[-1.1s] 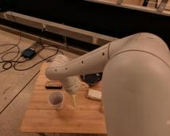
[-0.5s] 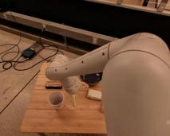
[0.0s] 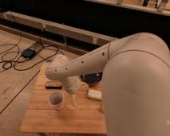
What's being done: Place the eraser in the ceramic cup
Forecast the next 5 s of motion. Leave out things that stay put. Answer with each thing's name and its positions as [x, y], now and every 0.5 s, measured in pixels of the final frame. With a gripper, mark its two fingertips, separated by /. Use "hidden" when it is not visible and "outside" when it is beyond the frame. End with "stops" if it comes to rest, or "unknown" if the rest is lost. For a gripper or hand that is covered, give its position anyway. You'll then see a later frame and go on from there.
robot's right gripper: [77, 106]/[86, 88] [77, 106]/[86, 88] [77, 106]/[86, 88] [77, 107]/[86, 89] [80, 100]/[88, 83] [79, 91]/[85, 75] [70, 88]/[75, 73] [60, 92]/[63, 76] [55, 95]/[57, 80] [52, 94]/[53, 80] [50, 93]/[51, 78]

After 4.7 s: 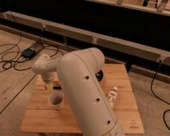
black and orange eraser: [54, 85] [54, 86] [54, 86] [55, 84] [57, 80] [57, 77] [54, 81] [52, 86] [51, 92] [49, 96] [50, 96]
robot's right gripper: [51, 93]/[52, 78] [50, 93]/[51, 79] [51, 90]/[51, 82] [52, 85]/[52, 84] [54, 81]/[54, 80] [53, 77]/[53, 76] [50, 80]/[51, 79] [46, 88]/[46, 87] [44, 93]/[45, 92] [44, 96]/[44, 95] [44, 101]/[46, 91]

